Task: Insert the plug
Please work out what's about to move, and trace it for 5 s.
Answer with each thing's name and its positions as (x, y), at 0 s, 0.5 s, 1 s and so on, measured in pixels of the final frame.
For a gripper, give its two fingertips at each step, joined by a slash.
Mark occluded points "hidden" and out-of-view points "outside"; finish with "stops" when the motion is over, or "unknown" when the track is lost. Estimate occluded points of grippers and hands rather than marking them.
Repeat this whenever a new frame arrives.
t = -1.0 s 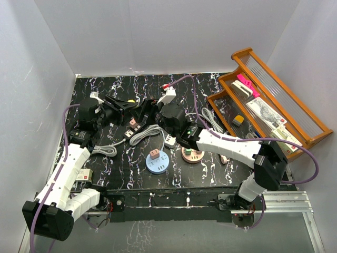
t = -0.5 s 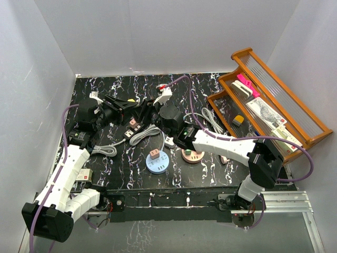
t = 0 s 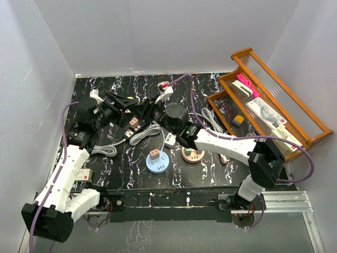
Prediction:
yellow plug cube: (130, 102) (153, 101) (151, 102) (151, 104) (150, 104) (140, 101) (127, 120) (126, 126) stops
robot's left gripper: (135, 113)/(138, 100) (136, 100)/(143, 93) (149, 101)/(150, 97) (149, 104)/(150, 102) (149, 103)/(149, 102) (136, 99)/(140, 101) (124, 116)/(128, 119) (126, 125)/(130, 127) stops
robot's right gripper: (131, 106)/(135, 105) (151, 105)/(153, 104) (153, 104)/(153, 105) (153, 106)/(152, 106) (153, 104)/(152, 104) (166, 105)/(171, 106) (175, 114)/(184, 115) (176, 116)/(185, 118) (176, 118)/(186, 120) stops

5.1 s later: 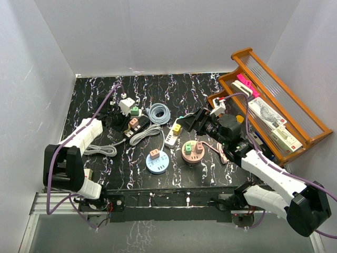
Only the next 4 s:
robot's left gripper: (124, 126)/(128, 128) (125, 127)/(128, 130) (126, 128)/(129, 130) (124, 128)/(128, 131) (125, 127)/(128, 129) (119, 128)/(134, 136) (105, 110)/(124, 113) (100, 118)/(120, 114) (66, 112)/(90, 108)
robot's right gripper: (178, 120)/(187, 122) (178, 120)/(187, 122) (178, 120)/(188, 122) (179, 120)/(189, 122) (179, 119)/(190, 121) (181, 116)/(191, 119) (185, 116)/(197, 119) (211, 114)/(227, 118) (252, 106)/(271, 114)

